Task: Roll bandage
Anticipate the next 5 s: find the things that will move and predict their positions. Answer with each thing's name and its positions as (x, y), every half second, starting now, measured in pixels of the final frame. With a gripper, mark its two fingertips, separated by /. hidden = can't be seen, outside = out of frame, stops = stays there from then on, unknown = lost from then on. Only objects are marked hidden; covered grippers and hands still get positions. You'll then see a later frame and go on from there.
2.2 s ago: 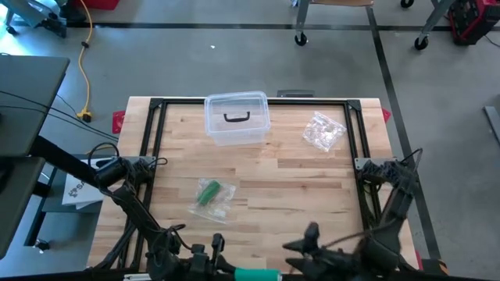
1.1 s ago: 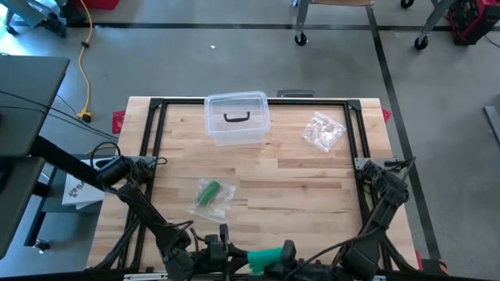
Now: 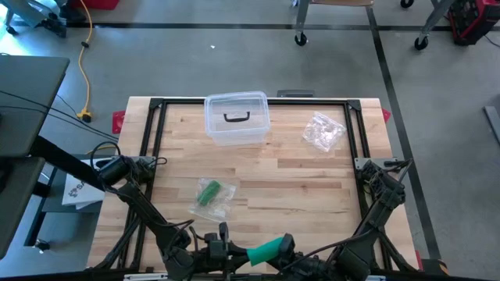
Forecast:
green bandage roll: (266, 251) (266, 247) (266, 248) (264, 249) (262, 246) (261, 247) (259, 250) (250, 278) hidden (242, 279) (249, 266)
robot's left gripper: (257, 256)/(257, 256) (256, 254)/(256, 255) (256, 257)/(256, 258) (257, 259)/(257, 259) (251, 244)/(251, 244) (252, 252)/(252, 252) (249, 261)/(249, 262) outside outside outside (244, 260)/(244, 261)
robot's right gripper: (265, 257)/(265, 255) (268, 252)/(266, 246) (264, 239)/(263, 239) (263, 236)/(262, 236) (267, 261)/(267, 261) (270, 241)/(270, 241) (259, 231)/(259, 231) (250, 262)/(250, 262) outside outside (252, 271)/(252, 254)

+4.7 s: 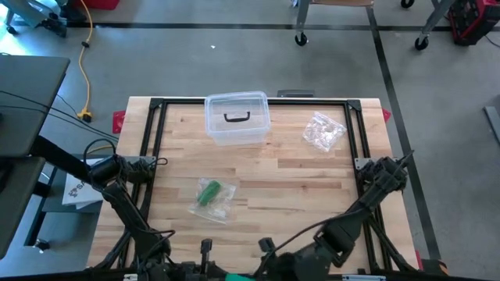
green bandage roll: (242, 279) (253, 257) (251, 258) (260, 247) (262, 248) (263, 253) (282, 244) (264, 208) (268, 215) stops
empty clear plastic bag: (323, 131) (323, 131) (323, 131) (323, 131) (323, 131) (323, 131) (323, 131) (323, 131) (323, 131) (323, 131) (312, 155)
robot's left gripper: (241, 276)/(241, 277) (244, 257)/(244, 257) (246, 257)/(246, 257) (254, 250)/(254, 250) (255, 251)/(255, 251) (253, 254)/(254, 255) (234, 235)/(236, 244) (231, 233)/(234, 241) (240, 218)/(244, 225) (242, 198)/(244, 203) (252, 185)/(254, 189)
robot's right gripper: outside (253, 264)/(255, 248) (264, 245)/(269, 232) (263, 270)/(260, 257) (262, 253)/(258, 240) (263, 253)/(263, 252) (283, 242)/(282, 240) (266, 214)/(265, 210) (282, 208)/(279, 196) (302, 161)/(304, 150) (310, 139)/(317, 133)

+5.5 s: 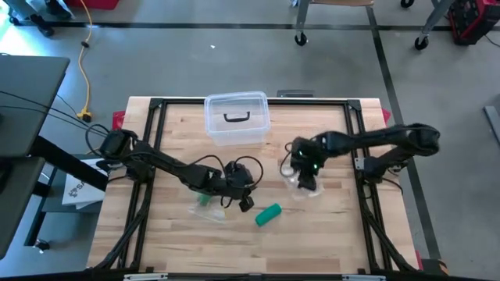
empty clear plastic bag: (302, 180) (303, 179) (303, 179) (294, 178) (280, 175) (280, 180) (278, 188) (275, 197) (271, 200) (268, 201) (267, 201)
robot's left gripper: (254, 183)/(256, 187) (259, 181)/(261, 185) (259, 185)/(261, 189) (259, 182)/(261, 186) (264, 176)/(267, 182) (271, 173)/(275, 185) (273, 178)/(276, 189) (268, 188)/(268, 188) (263, 196)/(263, 196) stops
robot's right gripper: (298, 187)/(299, 180) (302, 155)/(306, 149) (302, 164)/(304, 161) (293, 169)/(293, 169) (286, 156)/(286, 156) (287, 175)/(287, 175) (282, 183)/(282, 183) (281, 187)/(281, 186) (278, 199)/(277, 189) (271, 198)/(271, 196) (270, 198)/(270, 193)

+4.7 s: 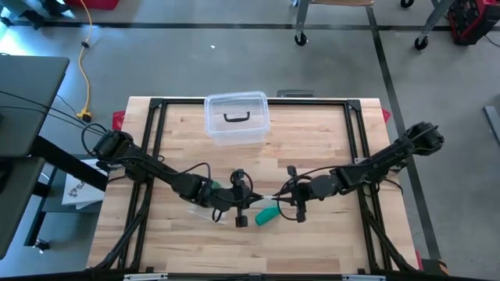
robot's left gripper: (263, 197)/(263, 197) (263, 197)/(263, 197) (264, 196)/(264, 196) (273, 192)/(274, 200) (272, 195)/(272, 196) (265, 193)/(265, 195) (261, 198)/(261, 200) (258, 198)/(259, 200) (256, 193)/(258, 202) (262, 199)/(262, 206) (258, 198)/(258, 202)
robot's right gripper: (271, 199)/(271, 198) (271, 199)/(271, 194) (272, 197)/(272, 197) (272, 196)/(272, 196) (272, 197)/(272, 197) (278, 196)/(278, 196) (285, 199)/(285, 199) stops

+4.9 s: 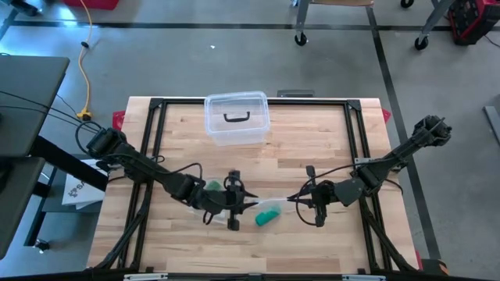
empty clear plastic bag: (270, 206) (270, 205) (268, 205) (269, 205) (269, 205) (269, 205) (269, 205) (271, 201) (270, 195) (269, 184) (267, 174)
robot's left gripper: (258, 197)/(258, 202) (255, 200)/(255, 202) (252, 199)/(252, 203) (250, 188)/(251, 195) (267, 194)/(267, 201) (269, 196)/(268, 203) (268, 194)/(268, 201) (267, 193)/(267, 198) (265, 193)/(265, 198) (256, 186)/(256, 186) (244, 164)/(244, 164)
robot's right gripper: (287, 199)/(287, 199) (287, 199)/(287, 199) (287, 199)/(287, 199) (287, 199)/(287, 199) (287, 199)/(287, 199) (287, 199)/(287, 199) (287, 199)/(287, 199) (287, 199)/(287, 199) (278, 197)/(278, 197) (277, 195)/(277, 194) (276, 196)/(274, 185)

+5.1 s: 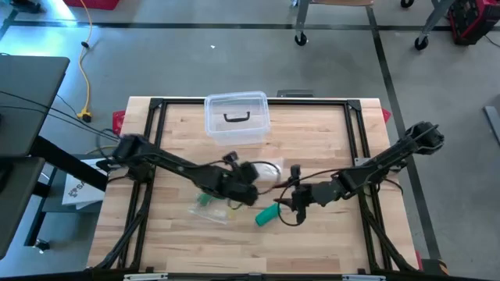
green bandage roll: (268, 215) (268, 215) (268, 215) (268, 215) (268, 215) (268, 215) (268, 215) (268, 214) (272, 207) (278, 198) (281, 194)
empty clear plastic bag: (267, 172) (274, 168) (276, 172) (269, 180) (264, 188) (263, 184) (258, 177) (249, 175) (248, 175) (257, 173) (267, 173)
robot's left gripper: (250, 168)/(250, 168) (268, 177)/(268, 177) (268, 178)/(268, 178) (267, 171)/(267, 171) (252, 172)/(252, 172) (242, 174)/(242, 174) (243, 176)/(243, 176) (234, 177)/(234, 177) (233, 180)/(233, 180) (249, 188)/(249, 188) (260, 188)/(260, 188)
robot's right gripper: (273, 199)/(272, 188) (276, 188)/(275, 178) (276, 193)/(274, 184) (281, 206)/(277, 196) (278, 218)/(273, 208) (268, 209)/(266, 198) (285, 219)/(279, 208) (276, 216)/(272, 206) (274, 216)/(272, 211) (287, 199)/(287, 198) (291, 195)/(291, 194)

